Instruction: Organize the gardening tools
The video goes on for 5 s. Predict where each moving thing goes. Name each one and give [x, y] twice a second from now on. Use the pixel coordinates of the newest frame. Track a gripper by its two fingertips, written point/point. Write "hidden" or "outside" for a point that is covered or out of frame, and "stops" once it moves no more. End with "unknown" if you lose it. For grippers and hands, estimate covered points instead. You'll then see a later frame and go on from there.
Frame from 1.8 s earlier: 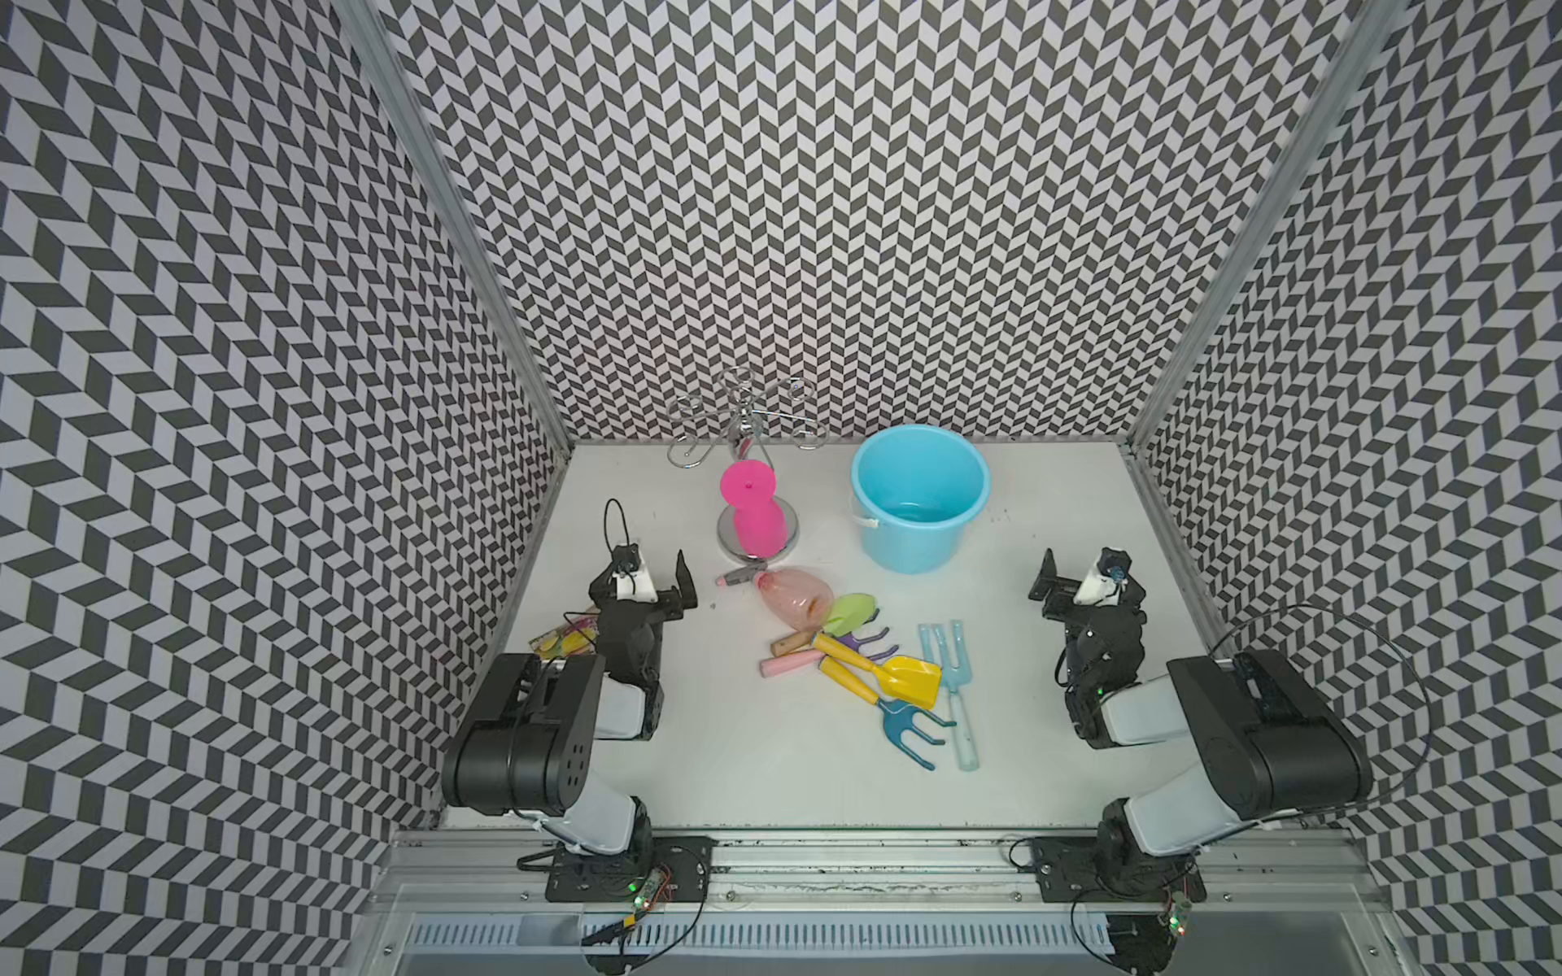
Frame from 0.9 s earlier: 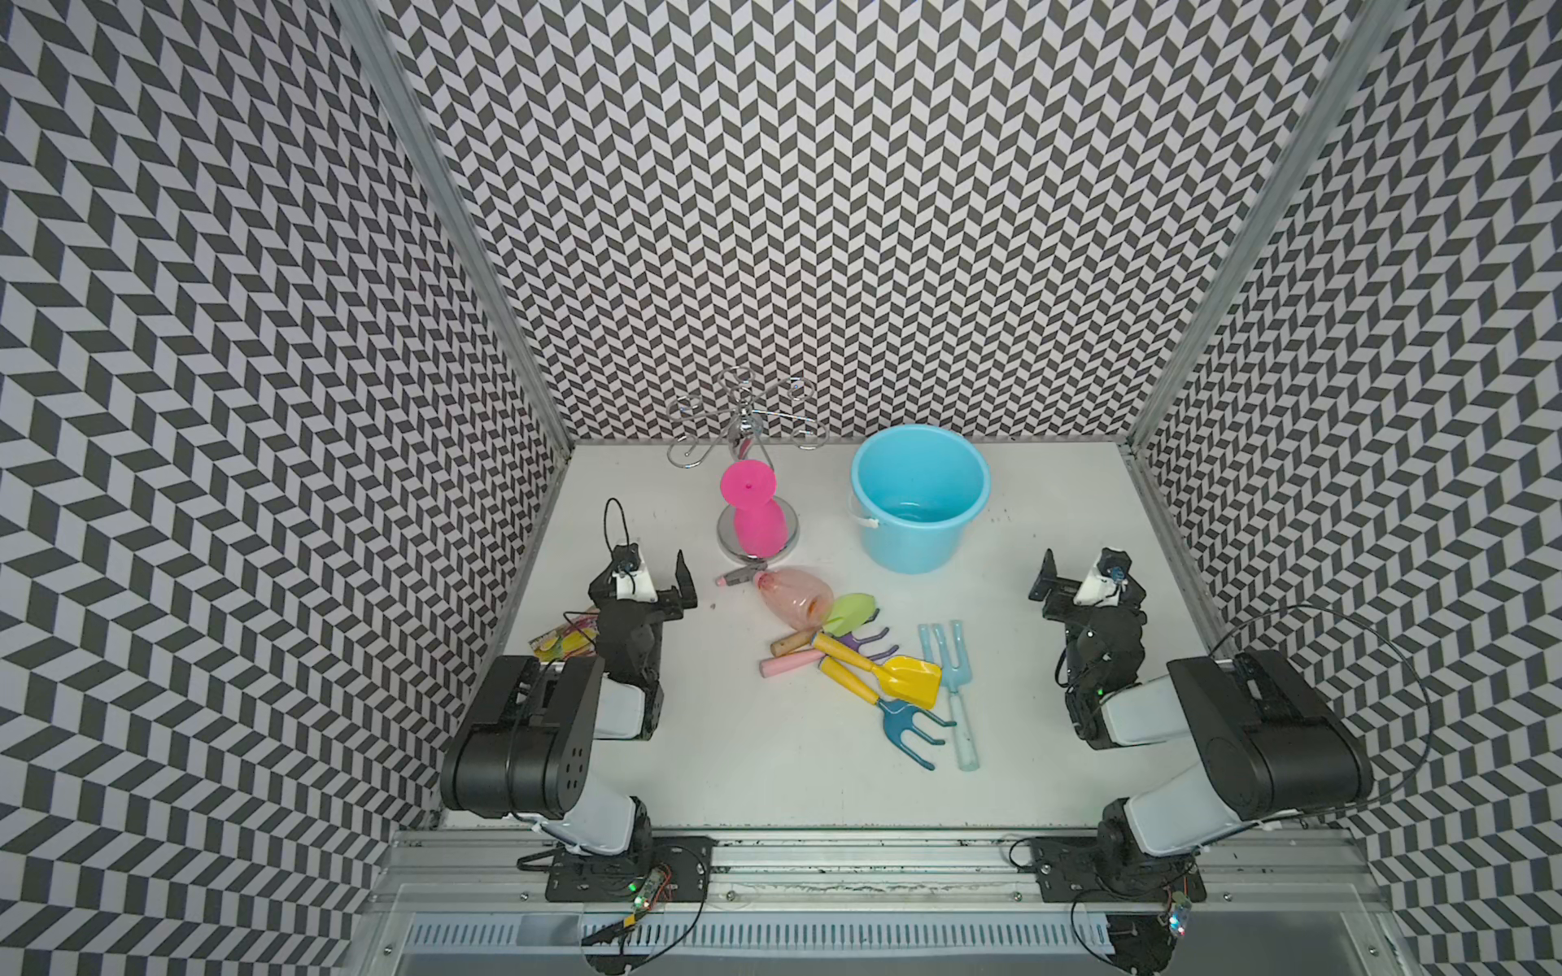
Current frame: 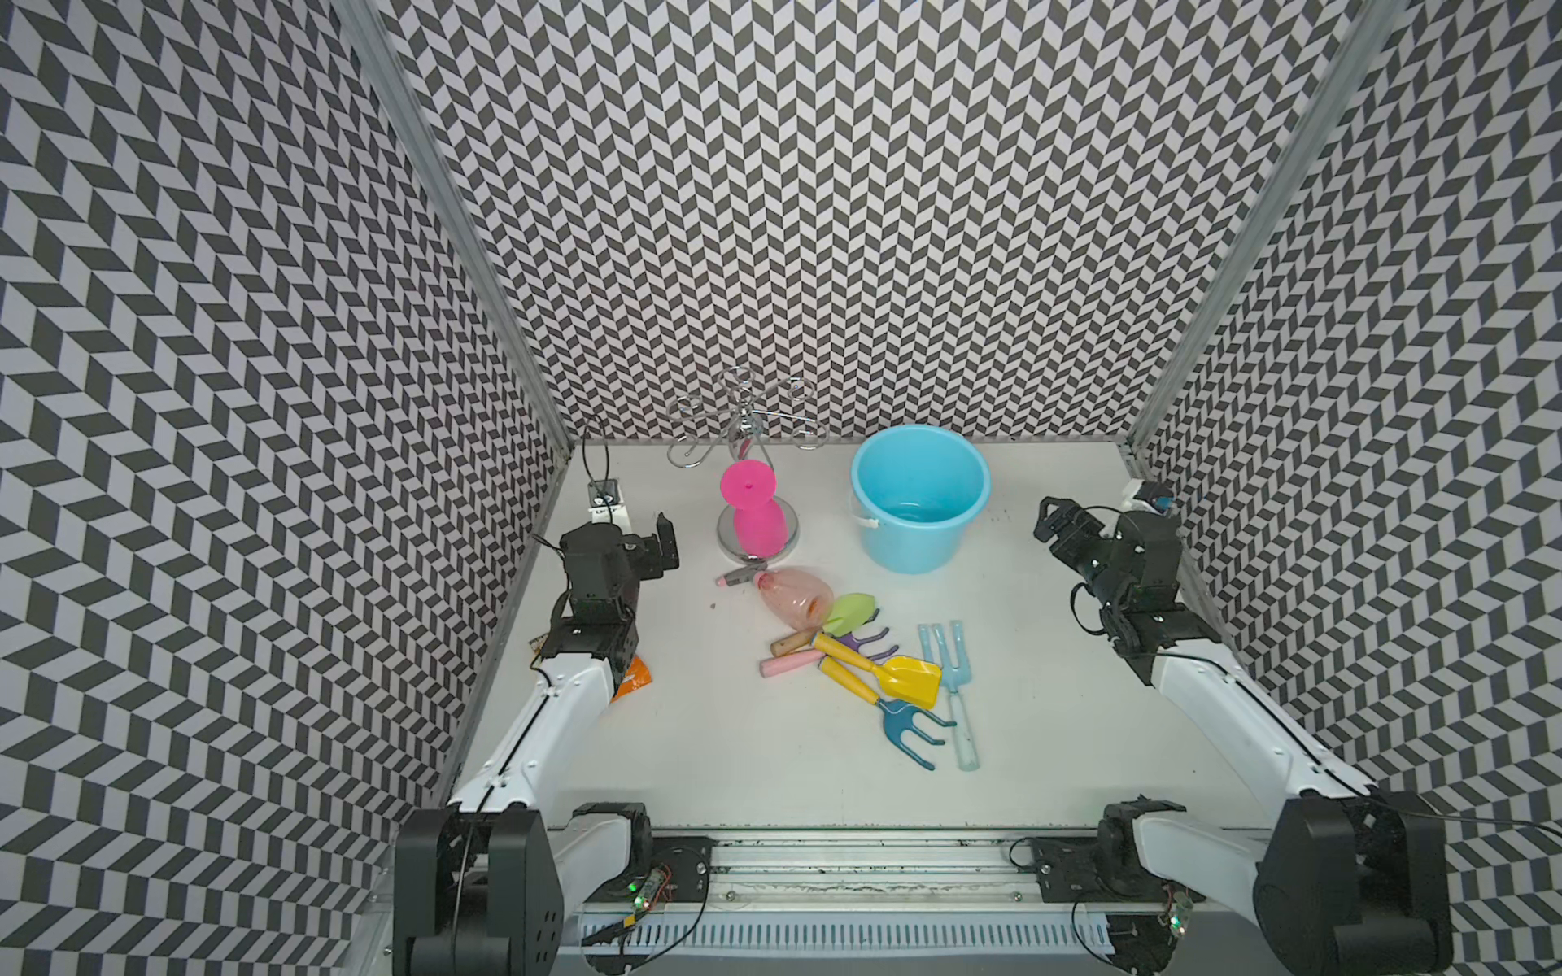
light blue garden fork: [952, 686] [952, 686] [952, 686] [953, 686] [960, 683] [985, 667] [1016, 600] [991, 472] [940, 430] [919, 441] [913, 460]
robot's left gripper: [595, 526]/[662, 518] [673, 583]/[737, 596] [757, 633]/[804, 640] [774, 639]/[821, 649] [790, 641]/[837, 655] [800, 636]/[847, 653] [819, 620]/[864, 641] [820, 613]/[866, 636] [791, 617]/[840, 637] stops
robot's right gripper: [1045, 500]/[1088, 532] [988, 580]/[1029, 597] [950, 654]/[983, 659] [947, 692]/[975, 694] [959, 696]/[975, 697] [967, 682]/[979, 683] [1012, 615]/[1025, 618] [987, 480]/[1000, 483] [925, 430]/[936, 431] [915, 449]/[925, 450] [909, 461]/[920, 462]

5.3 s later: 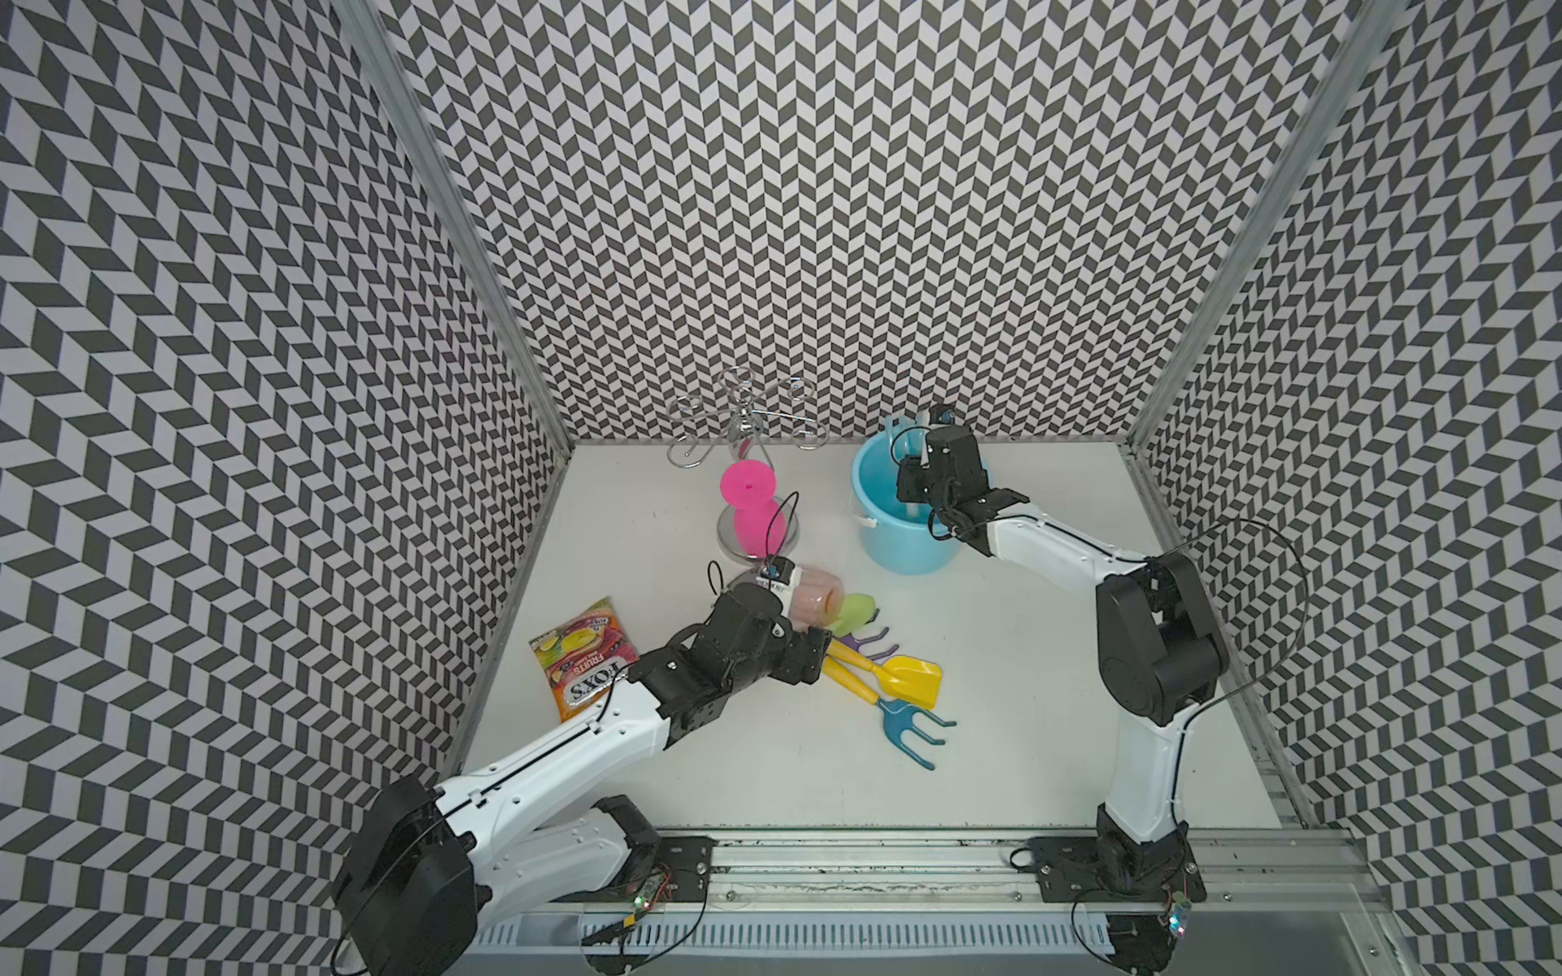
robot's left gripper: [779, 621]/[830, 636] [777, 620]/[827, 635] [773, 617]/[824, 630] [795, 629]/[842, 646] [839, 649]/[876, 674] [859, 642]/[885, 666] [857, 648]/[878, 669] [856, 655]/[875, 678] [858, 664]/[874, 686] stops
robot's right gripper: [904, 461]/[923, 463] [903, 452]/[931, 454] [932, 443]/[965, 443] [941, 580]/[971, 577] [939, 650]/[966, 651] [950, 638]/[977, 639] [954, 639]/[982, 641] stops

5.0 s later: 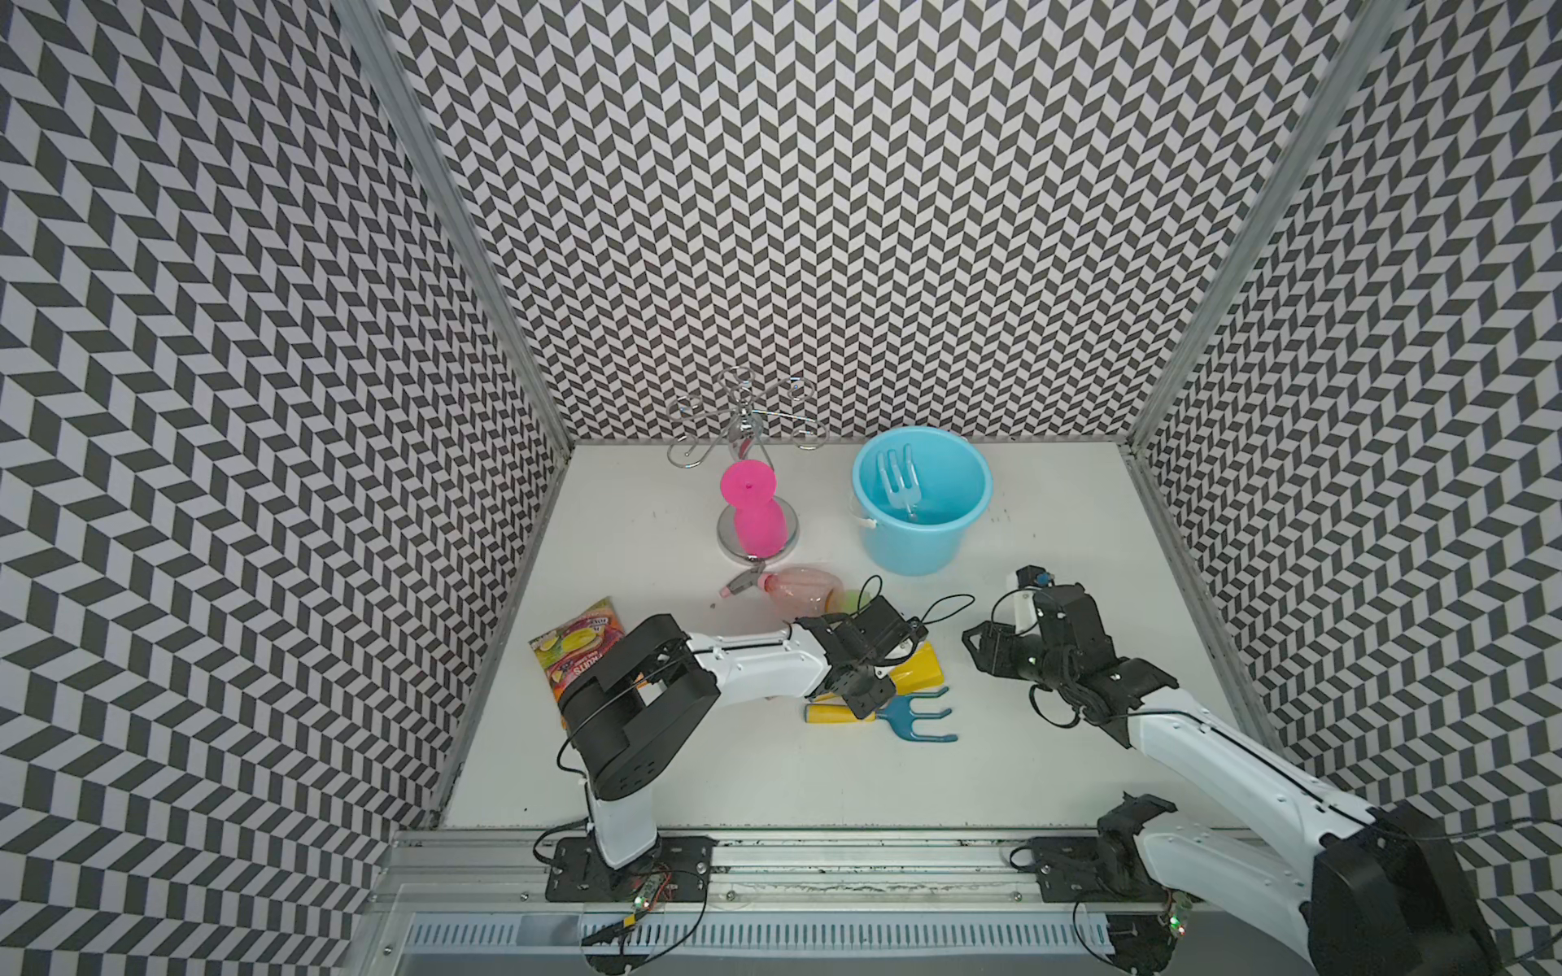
yellow shovel: [888, 678] [886, 678] [893, 657] [905, 590] [933, 475] [948, 431] [936, 432] [941, 457] [939, 483] stops
robot's left gripper: [865, 674]/[879, 695] [870, 679]/[877, 689] [878, 657]/[885, 667] [882, 607]/[891, 616] [921, 467]/[933, 473] [948, 446]/[959, 451] [928, 447]/[938, 451] [932, 461]/[944, 466] [928, 462]/[951, 471] [929, 447]/[963, 465] [867, 567]/[902, 593]
robot's right gripper: [964, 636]/[992, 640] [967, 634]/[995, 639] [968, 631]/[997, 637] [966, 585]/[994, 590] [975, 591]/[1002, 596] [979, 592]/[1008, 597] [982, 594]/[1011, 599] [983, 594]/[1013, 600] [983, 594]/[1013, 599] [973, 602]/[1002, 608] [962, 633]/[990, 640]

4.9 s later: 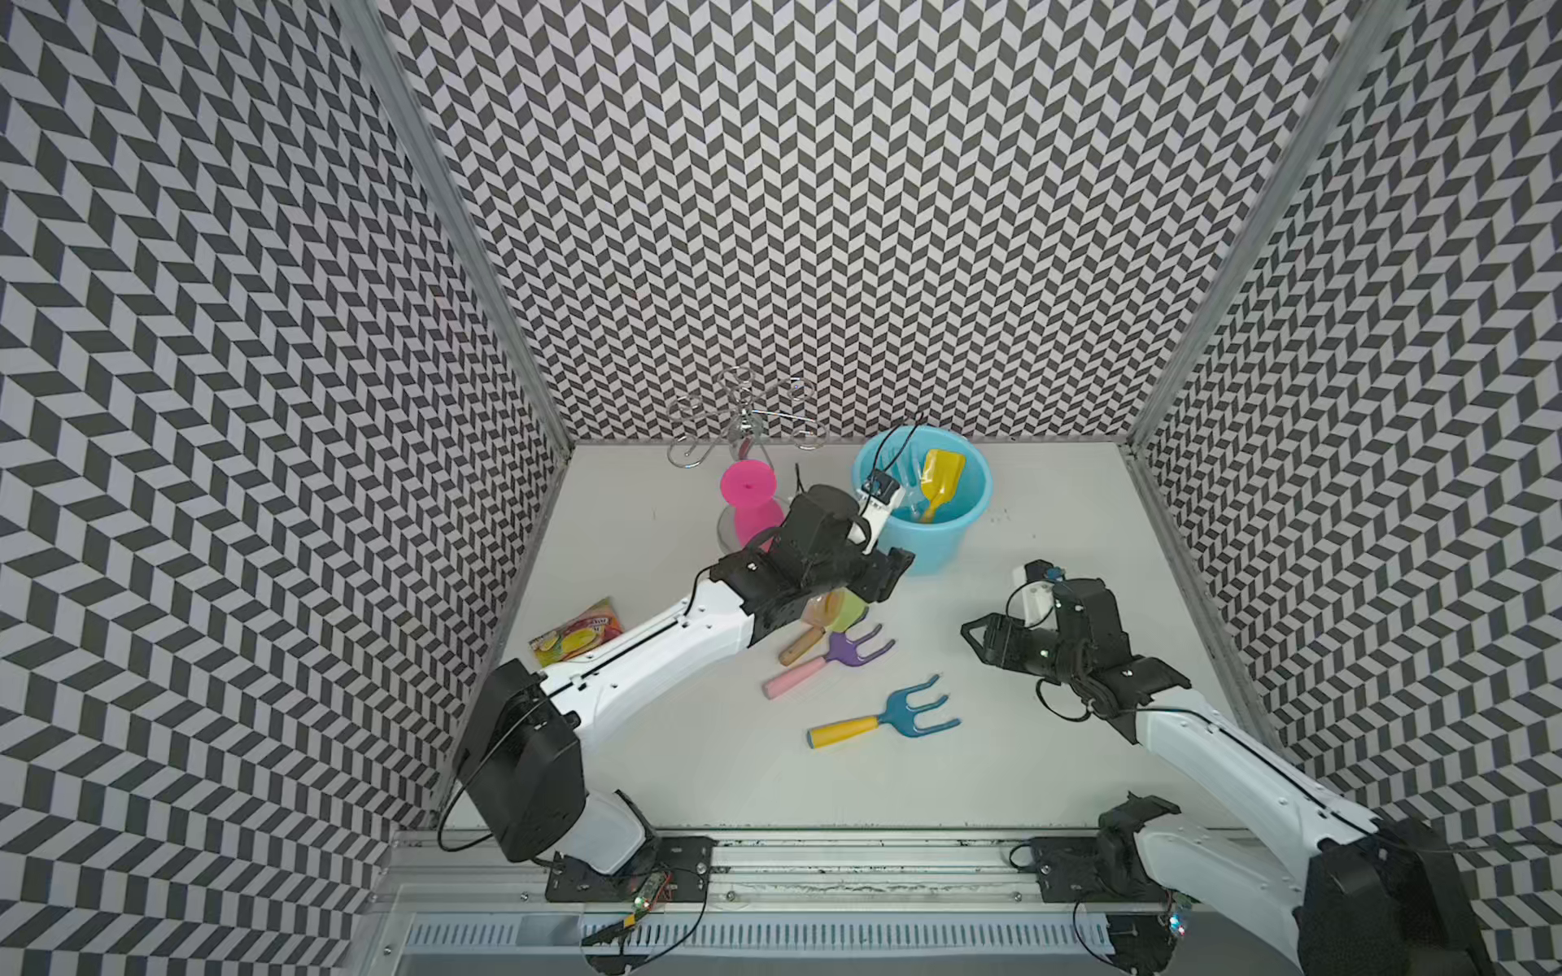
teal rake with yellow handle: [883, 720] [883, 720] [883, 720] [883, 720] [883, 720] [886, 706] [916, 623] [934, 492] [940, 459] [946, 433] [943, 446]
robot's left gripper: [878, 534]/[914, 559] [847, 649]/[878, 675] [850, 687]/[876, 711] [852, 707]/[875, 733] [858, 716]/[871, 734] [865, 712]/[873, 723] [896, 633]/[906, 643] [916, 512]/[929, 520] [926, 479]/[938, 485] [934, 441]/[946, 445] [933, 460]/[944, 465]
robot's right gripper: [963, 629]/[991, 635] [958, 638]/[987, 645] [960, 642]/[989, 648] [977, 629]/[1009, 637] [983, 628]/[1016, 636] [1001, 614]/[1033, 625] [1001, 596]/[1031, 607] [985, 595]/[1012, 605] [980, 587]/[1006, 595] [981, 593]/[1007, 601] [985, 599]/[1012, 607]

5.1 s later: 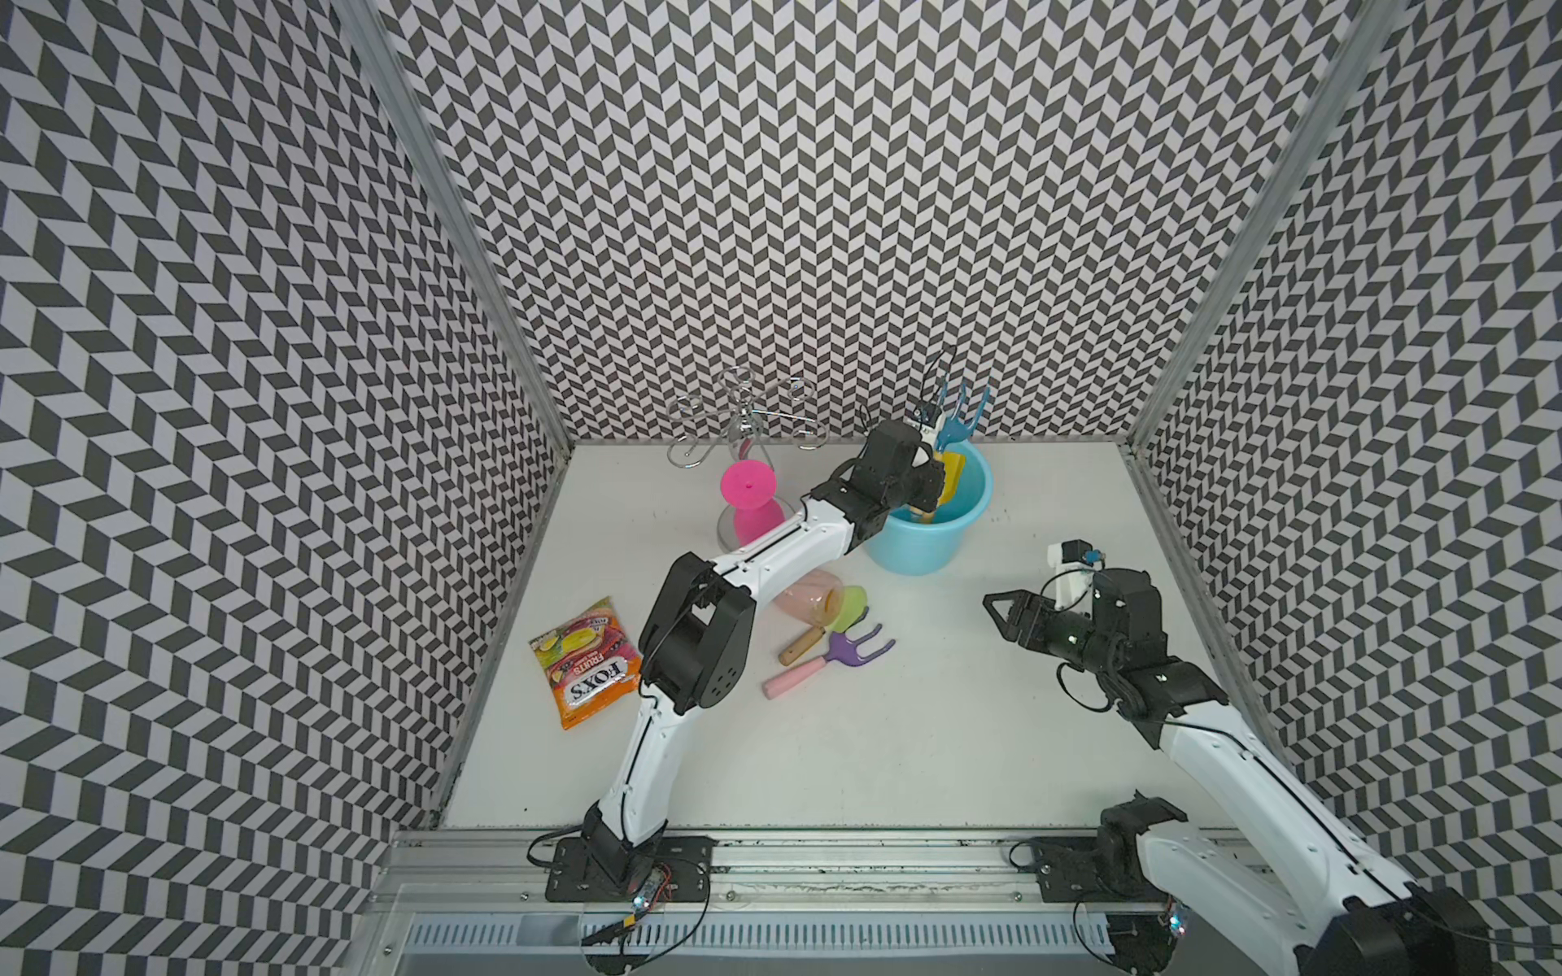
teal rake with yellow handle: [942, 449] [942, 456] [937, 493] stops
purple rake with pink handle: [827, 661] [827, 661] [827, 661] [827, 661] [827, 661] [827, 661] [827, 661] [829, 663] [841, 675] [855, 677] [880, 652]
robot's left gripper: [932, 461]/[943, 466] [928, 472]/[942, 478] [925, 457]/[951, 468] [887, 458]/[923, 474] [807, 576]/[851, 595] [799, 632]/[835, 645] [803, 659]/[837, 672] [800, 665]/[835, 678] [816, 684]/[840, 696] [837, 702]/[848, 710] [865, 660]/[876, 668]
robot's right gripper: [985, 599]/[1013, 608] [987, 599]/[1015, 608] [986, 599]/[1014, 607] [975, 596]/[1002, 604] [951, 605]/[978, 611] [950, 604]/[977, 610] [949, 605]/[975, 611] [949, 604]/[976, 610] [950, 603]/[978, 610] [959, 600]/[988, 606] [987, 583]/[1015, 591]

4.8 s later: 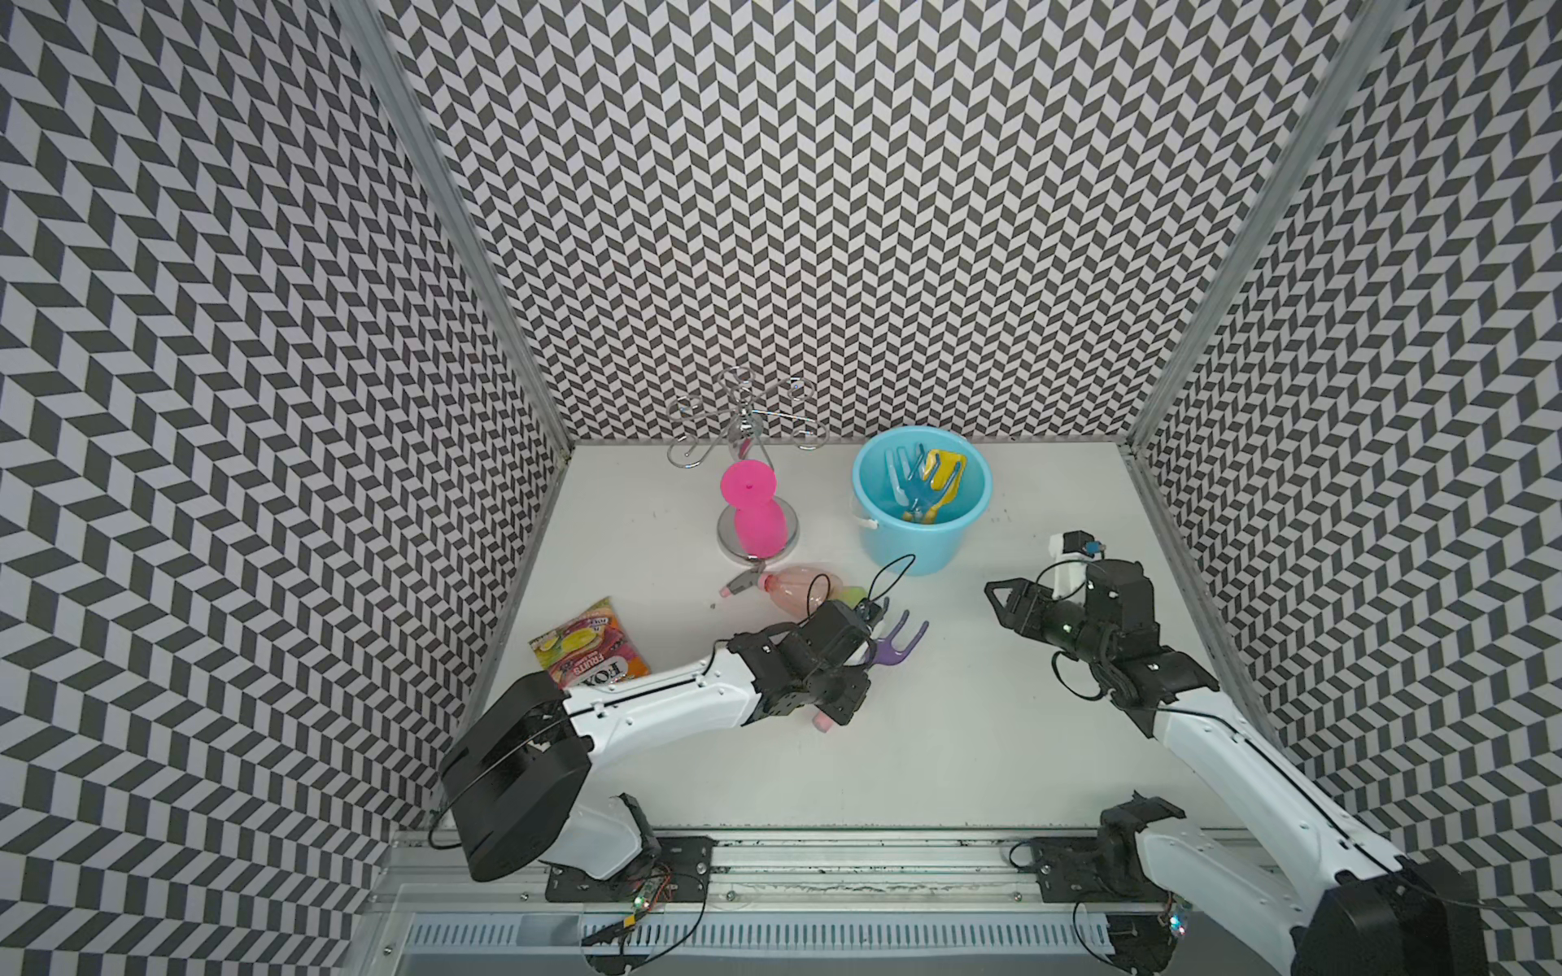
purple rake with pink handle: [866, 671] [905, 616] [936, 566] [948, 552] [949, 549] [947, 533] [941, 478] [927, 456] [917, 468] [914, 481] [911, 491]
robot's left gripper: [850, 681]/[861, 689] [883, 631]/[894, 639] [921, 573]/[934, 581] [931, 577]/[944, 585] [930, 577]/[943, 586] [905, 556]/[948, 585] [816, 552]/[861, 570] [786, 569]/[831, 583] [777, 572]/[821, 583] stops
robot's right gripper: [985, 588]/[1014, 597] [975, 573]/[998, 575] [936, 577]/[951, 569] [935, 553]/[943, 548] [937, 547]/[940, 546] [934, 538]/[938, 538] [944, 461]/[949, 462] [927, 433]/[934, 434] [912, 460]/[918, 462] [905, 466]/[915, 468] [903, 451]/[926, 455]

